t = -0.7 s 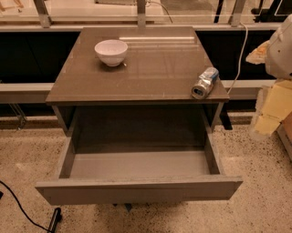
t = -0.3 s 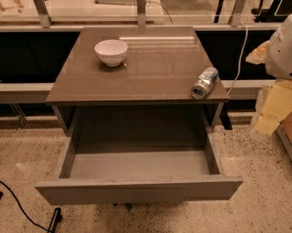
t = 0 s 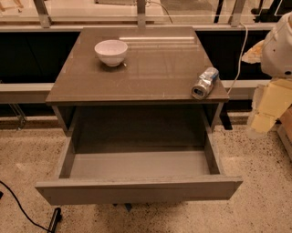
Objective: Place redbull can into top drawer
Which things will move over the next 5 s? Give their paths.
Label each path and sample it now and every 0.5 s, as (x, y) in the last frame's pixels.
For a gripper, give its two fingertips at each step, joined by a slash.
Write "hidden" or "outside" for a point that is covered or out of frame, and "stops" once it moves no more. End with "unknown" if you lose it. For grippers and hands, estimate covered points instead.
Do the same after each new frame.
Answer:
robot gripper with yellow fingers: (242, 59)/(252, 137) (205, 52)/(229, 116) (181, 47)/(214, 99) (169, 45)/(209, 89) (169, 45)/(210, 90) (181, 53)/(229, 93) (187, 60)/(237, 95) (189, 66)/(231, 94) (190, 73)/(225, 93) (191, 80)/(216, 92) (190, 83)/(210, 93)

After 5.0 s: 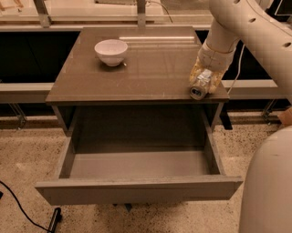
silver and blue Red Bull can: (202, 84) (202, 79) (199, 78) (192, 86) (185, 104) (185, 106) (183, 115) (180, 128) (175, 136) (171, 140) (169, 142)
robot gripper with yellow fingers: (190, 83)/(210, 93) (190, 78)/(209, 89) (187, 76)/(204, 89) (180, 83)/(196, 99) (174, 97)/(189, 114) (174, 99)/(190, 117) (172, 107)/(188, 126) (168, 118)/(184, 137) (164, 128)/(179, 144) (161, 134)/(175, 148) (159, 135)/(172, 148)

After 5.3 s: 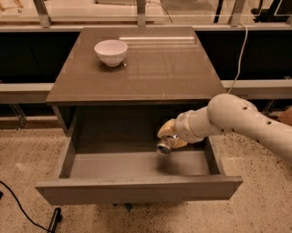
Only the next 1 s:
silver and blue Red Bull can: (168, 143) (165, 146) (158, 152)
robot gripper with yellow fingers: (158, 136)/(171, 148) (156, 136)/(170, 150) (150, 132)/(168, 152)

